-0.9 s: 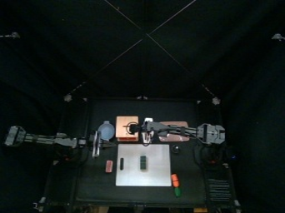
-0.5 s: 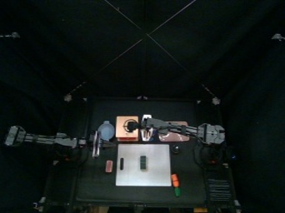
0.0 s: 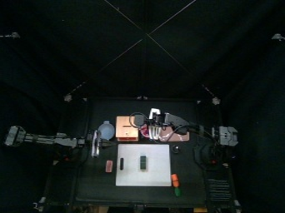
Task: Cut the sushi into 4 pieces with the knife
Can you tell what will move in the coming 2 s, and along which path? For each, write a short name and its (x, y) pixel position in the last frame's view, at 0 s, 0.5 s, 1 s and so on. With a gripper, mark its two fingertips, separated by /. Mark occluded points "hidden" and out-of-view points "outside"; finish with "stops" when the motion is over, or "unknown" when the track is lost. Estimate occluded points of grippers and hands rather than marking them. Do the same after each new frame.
red plastic knife: (144, 133) (141, 141) (141, 143) (141, 145) (141, 147)
left gripper: (116, 145)/(116, 144) (114, 145)/(114, 140) (119, 147)/(119, 141) (124, 150)/(124, 143) (128, 152)/(129, 144)
right gripper: (145, 131)/(146, 129) (144, 141)/(144, 139) (145, 143)/(145, 141) (147, 146)/(147, 143) (148, 148)/(148, 146)

